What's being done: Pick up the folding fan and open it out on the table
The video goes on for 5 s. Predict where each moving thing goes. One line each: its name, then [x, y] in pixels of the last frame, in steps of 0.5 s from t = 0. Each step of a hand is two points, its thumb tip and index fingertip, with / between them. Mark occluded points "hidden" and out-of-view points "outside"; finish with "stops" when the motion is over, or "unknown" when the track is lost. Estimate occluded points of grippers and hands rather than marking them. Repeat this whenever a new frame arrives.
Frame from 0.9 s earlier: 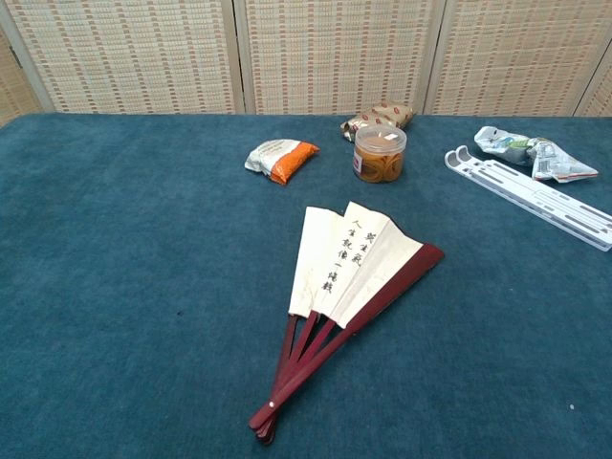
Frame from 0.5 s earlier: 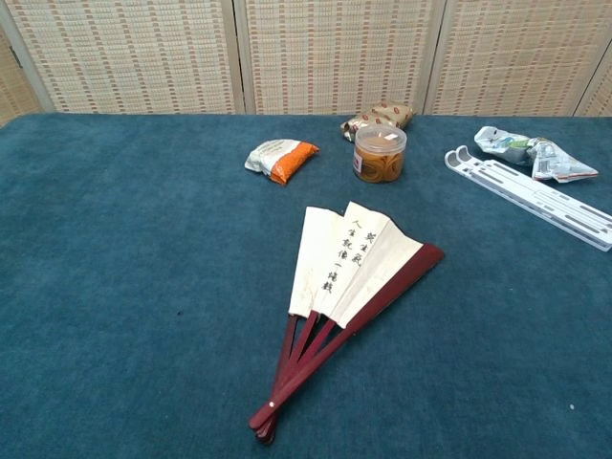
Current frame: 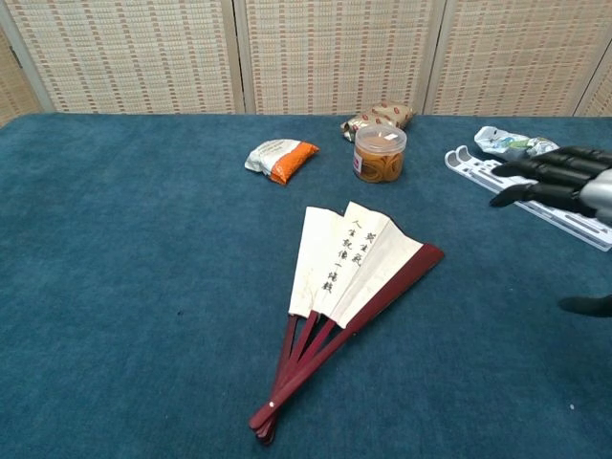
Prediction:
paper folding fan with dark red ribs: [338, 293] [338, 293] [337, 293] [323, 290] [295, 260] [240, 169] [180, 107] [139, 77] [128, 74] [115, 54] [129, 91]
right robot hand: [560, 304]/[491, 204] [438, 311]/[401, 263] [383, 315]/[357, 285] [363, 297]/[351, 279] [336, 227]/[332, 215] [293, 111]/[292, 86] [233, 40]/[233, 25] [187, 2]/[187, 0] [173, 1]/[173, 0] [164, 0]/[163, 0] outside
left robot hand: outside outside outside outside outside outside outside [24, 150]/[48, 130] [51, 117]/[55, 95] [43, 92]/[36, 79] [10, 54]/[0, 46]

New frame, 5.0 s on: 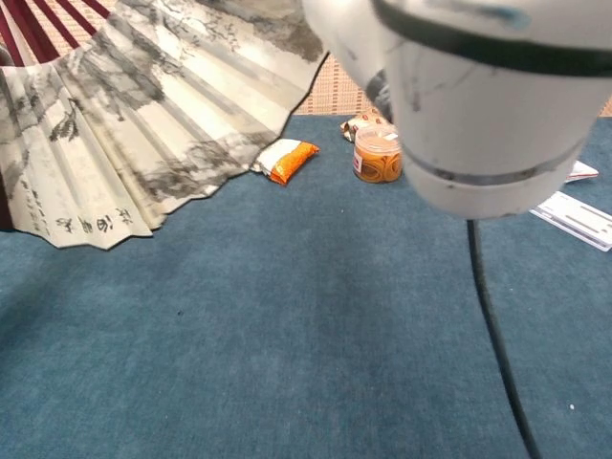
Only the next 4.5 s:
paper folding fan with dark red ribs: [129, 91] [144, 102] [157, 93] [173, 118] [165, 159] [147, 226] [140, 252] [149, 257] [153, 247] [149, 263]
right robot hand: outside [302, 0]/[301, 0] [285, 20]/[289, 2] [305, 97]/[310, 77] [344, 158]/[349, 145] [408, 241]/[377, 170] [464, 238]/[423, 146] [498, 226]/[458, 129] [514, 222]/[474, 120] [524, 226]/[482, 123]
left robot hand: [10, 54]/[0, 46] outside [13, 81]/[4, 67] [9, 114]/[1, 101] [9, 170]/[0, 156] [2, 197]/[0, 173] [0, 231]/[0, 205] [1, 231]/[17, 203] [2, 218]/[24, 189] outside

